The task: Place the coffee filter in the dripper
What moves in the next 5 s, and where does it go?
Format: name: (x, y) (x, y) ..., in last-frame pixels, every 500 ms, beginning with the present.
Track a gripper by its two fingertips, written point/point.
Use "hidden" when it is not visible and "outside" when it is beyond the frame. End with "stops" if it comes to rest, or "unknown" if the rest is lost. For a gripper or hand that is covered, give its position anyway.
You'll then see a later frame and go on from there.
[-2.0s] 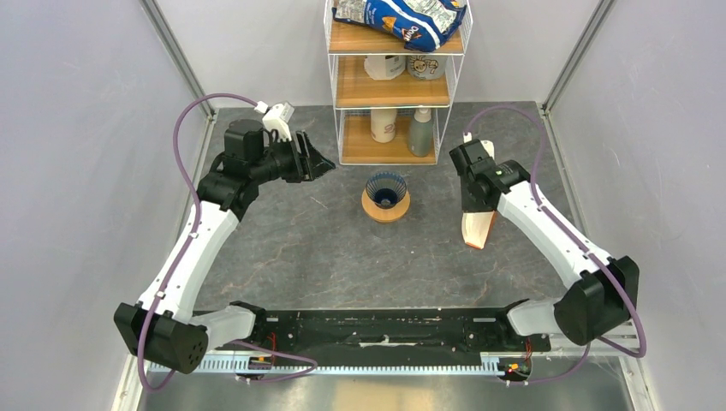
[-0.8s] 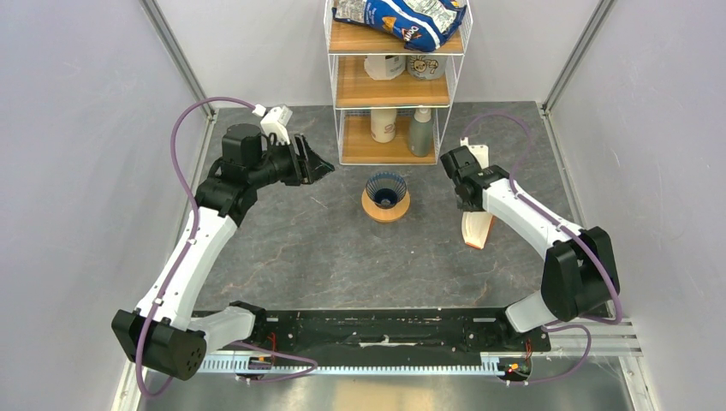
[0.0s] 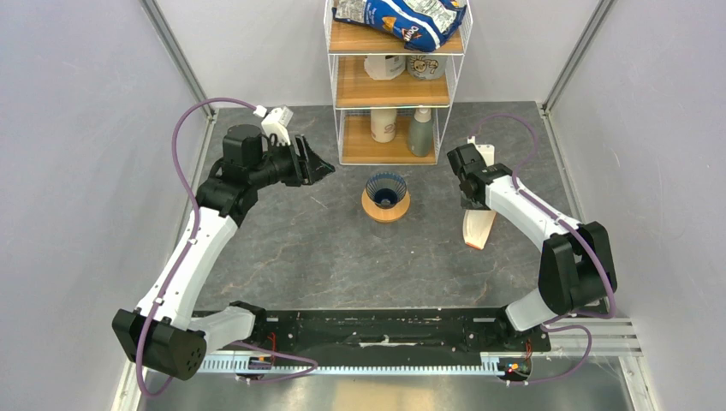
white paper coffee filter: (478, 212) (478, 212) (478, 212) (478, 212) (478, 212) (478, 212) (478, 210) (471, 181) (442, 143) (437, 139) (432, 142)
robot's left gripper: (320, 168)/(333, 168) (320, 169)/(334, 168) (321, 169)/(335, 168) (322, 169)/(335, 169) (322, 169)/(335, 169) (323, 169)/(336, 169) (326, 169)/(339, 169) (331, 166)/(347, 169) (399, 144)/(420, 160) (414, 140)/(433, 156) (416, 140)/(433, 154)
robot's right gripper: (477, 205)/(484, 206) (476, 205)/(483, 206) (476, 203)/(483, 203) (478, 204)/(483, 204) (483, 207)/(484, 207) (486, 206)/(486, 206) (481, 201)/(481, 201) (477, 176)/(477, 176) (449, 138)/(449, 138) (441, 138)/(441, 138) (435, 141)/(435, 141)

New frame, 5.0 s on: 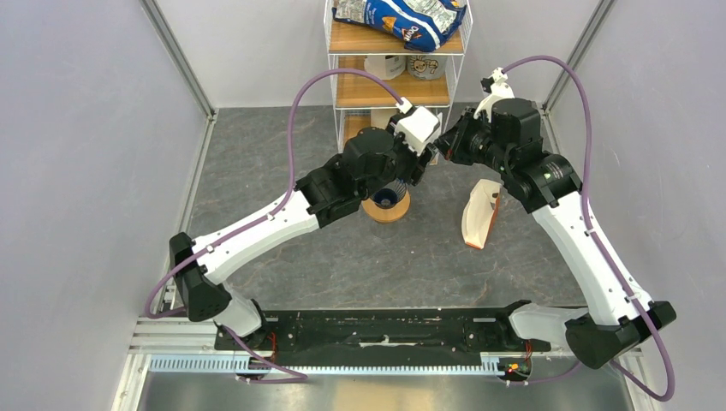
white paper coffee filter: (432, 142) (429, 145) (427, 148) (427, 148) (426, 151) (427, 154) (427, 152) (425, 150) (421, 148) (417, 158) (418, 165)
robot's left gripper: (416, 140)/(433, 155) (411, 137)/(426, 148) (418, 136)/(426, 142) (421, 141)/(421, 141) (421, 143)/(421, 143) (424, 147)/(424, 147) (411, 146)/(424, 154) (400, 145)/(414, 152) (403, 148)/(403, 148) (410, 156)/(410, 156) (410, 170)/(410, 170)
robot's right gripper: (435, 141)/(435, 141) (435, 142)/(435, 142) (434, 142)/(434, 142) (435, 142)/(443, 143) (432, 141)/(439, 142) (434, 149)/(434, 149) (431, 146)/(431, 146) (436, 145)/(436, 145) (426, 145)/(445, 149) (430, 154)/(459, 148) (430, 163)/(457, 153)

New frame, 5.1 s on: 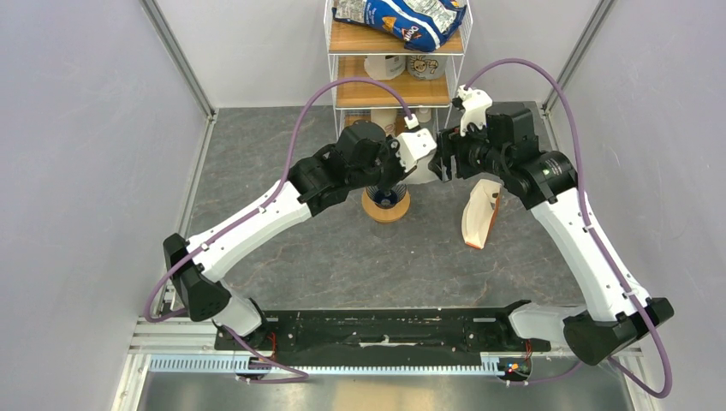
white paper coffee filter: (419, 166) (420, 168) (421, 169) (420, 166) (420, 161) (420, 155) (419, 150) (417, 150) (414, 148) (415, 150) (417, 154)
robot's left gripper: (411, 170)/(411, 170) (410, 173)/(410, 173) (407, 170)/(407, 170) (404, 164)/(407, 167) (392, 155)/(401, 160) (396, 148)/(406, 150) (402, 146)/(410, 147) (408, 146)/(408, 146) stops
robot's right gripper: (431, 164)/(454, 155) (434, 166)/(441, 162) (433, 167)/(436, 165) (434, 164)/(434, 164) (436, 156)/(436, 156) (433, 150)/(433, 150) (431, 151)/(431, 151) (430, 150)/(430, 150) stops

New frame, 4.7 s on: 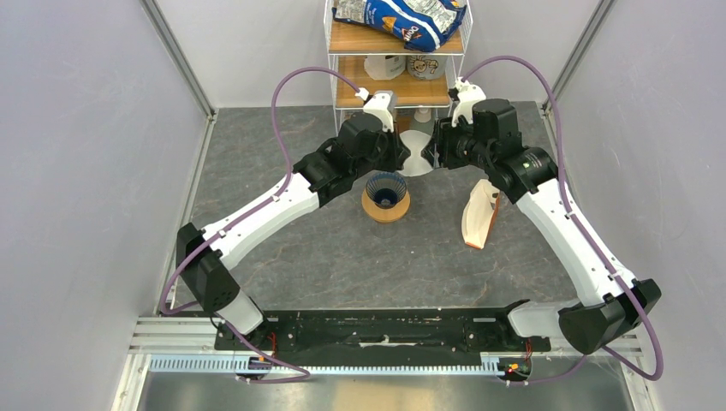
white paper coffee filter: (415, 152) (419, 156) (421, 158) (416, 156) (419, 158) (421, 160) (414, 161) (402, 166) (389, 179) (388, 182) (387, 185)
robot's left gripper: (409, 152)/(409, 152) (411, 152)/(411, 152) (412, 153)/(412, 153) (409, 153)/(409, 153) (409, 154)/(409, 154) (409, 154)/(409, 154) (388, 154)/(415, 160) (322, 144)/(346, 145) (324, 159)/(348, 159) (326, 162)/(351, 163) (334, 175)/(359, 178)
robot's right gripper: (423, 152)/(438, 148) (427, 151)/(433, 150) (429, 151)/(429, 151) (426, 153)/(435, 150) (430, 160)/(444, 156) (437, 159)/(437, 159) (431, 159)/(431, 159) (417, 176)/(417, 176) (403, 183)/(406, 183) (396, 180)/(415, 175) (396, 178)/(419, 167)

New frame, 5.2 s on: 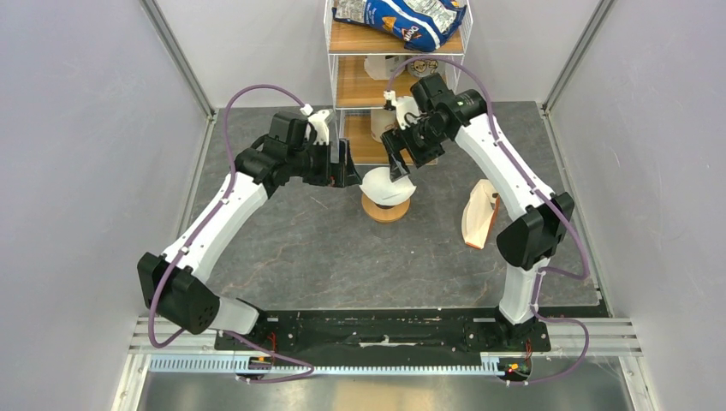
robot's left gripper: (336, 178)/(360, 181) (331, 177)/(356, 178) (330, 176)/(355, 177) (323, 172)/(348, 172) (311, 166)/(337, 165) (306, 163)/(331, 159) stops
robot's right gripper: (392, 179)/(415, 166) (389, 188)/(411, 172) (387, 191)/(408, 174) (389, 167)/(410, 146) (385, 184)/(385, 184) (386, 196)/(386, 196) stops

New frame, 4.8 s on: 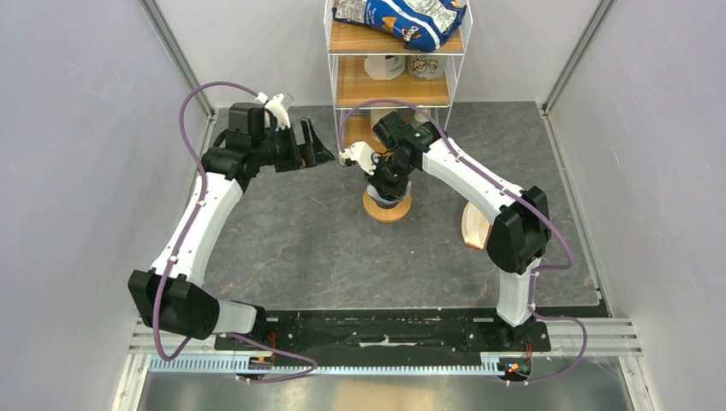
robot's left gripper: (308, 161)/(332, 157) (308, 160)/(333, 156) (310, 163)/(333, 158) (312, 167)/(336, 162) (327, 173)/(350, 170) stops
robot's right gripper: (384, 201)/(384, 201) (384, 198)/(384, 198) (384, 199)/(385, 196) (384, 198)/(386, 191) (383, 203)/(389, 184) (383, 204)/(390, 181) (382, 203)/(390, 177) (382, 203)/(390, 177) (382, 198)/(389, 178) (381, 199)/(385, 187) (384, 203)/(386, 193)

